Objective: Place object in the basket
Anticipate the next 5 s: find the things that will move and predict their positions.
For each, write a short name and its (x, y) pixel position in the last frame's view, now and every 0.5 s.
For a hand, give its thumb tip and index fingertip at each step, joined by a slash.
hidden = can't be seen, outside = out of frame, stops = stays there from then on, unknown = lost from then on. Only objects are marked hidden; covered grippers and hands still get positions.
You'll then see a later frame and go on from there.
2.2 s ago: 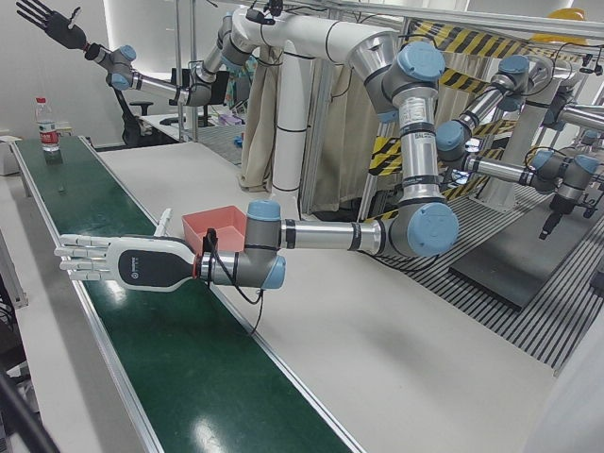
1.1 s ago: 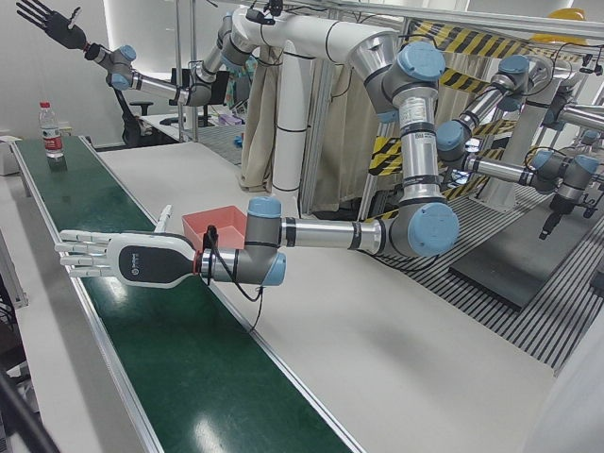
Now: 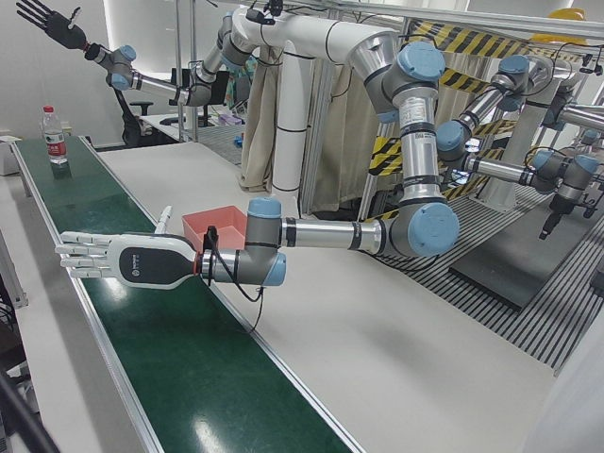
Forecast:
clear plastic bottle with red cap and label: (54, 137) (56, 140) (58, 142) (60, 145) (61, 147) (64, 150) (66, 152) (67, 155) (69, 158) (72, 162) (75, 165)

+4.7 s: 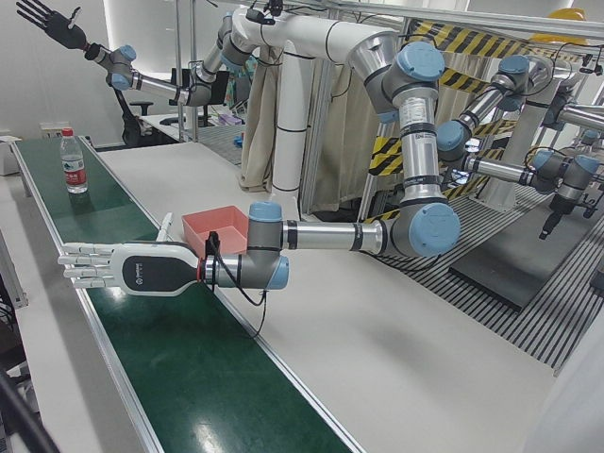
clear plastic bottle with red cap and label: (74, 163) (76, 167) (78, 170) (80, 174) (83, 177) (86, 181) (88, 184) (90, 187) (93, 192) (96, 196) (100, 201)

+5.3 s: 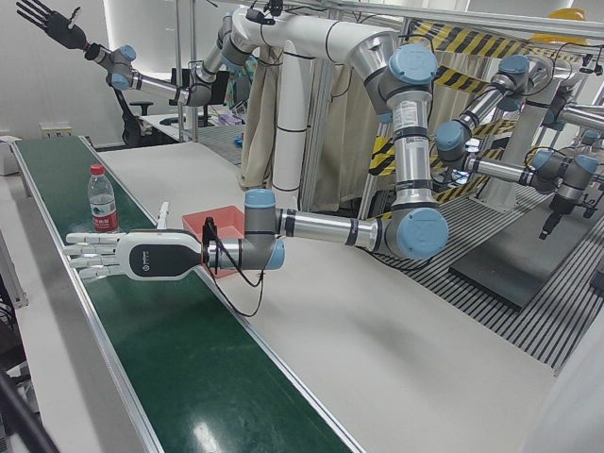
clear plastic bottle with red cap and label: (103, 205) (107, 210) (110, 215) (114, 220) (117, 225) (120, 230) (123, 232) (127, 227) (136, 219) (157, 204) (178, 189)
right robot hand (white): (166, 203)/(67, 238) (167, 205)/(71, 238) (168, 207)/(75, 238) (167, 208)/(76, 237) (162, 205)/(69, 233) (156, 203)/(63, 228) (148, 201)/(64, 223) (135, 203)/(84, 216) (134, 200)/(104, 206) (158, 187)/(128, 193) (182, 173)/(152, 179)

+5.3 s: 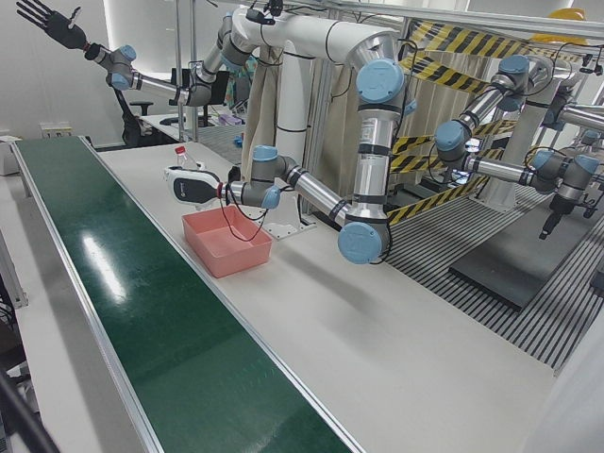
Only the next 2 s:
clear plastic bottle with red cap and label: (192, 179) (199, 184) (205, 188) (209, 211) (211, 227)
right robot hand (white): (198, 164)/(168, 170) (210, 161)/(169, 168) (222, 158)/(170, 167) (222, 154)/(167, 167) (222, 150)/(165, 167)

